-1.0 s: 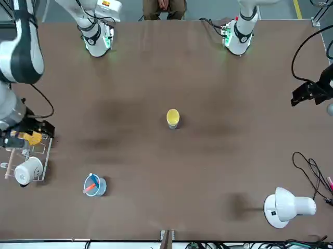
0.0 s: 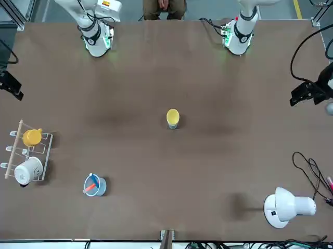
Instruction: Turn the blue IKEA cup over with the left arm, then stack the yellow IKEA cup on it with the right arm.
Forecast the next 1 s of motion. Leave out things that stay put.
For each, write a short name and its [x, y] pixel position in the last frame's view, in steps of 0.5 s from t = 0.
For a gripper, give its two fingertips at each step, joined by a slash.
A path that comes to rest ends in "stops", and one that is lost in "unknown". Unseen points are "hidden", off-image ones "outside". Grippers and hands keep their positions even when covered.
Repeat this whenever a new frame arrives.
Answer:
left gripper: [23, 94]/[21, 100] [30, 95]/[27, 101] [42, 97]/[40, 103]

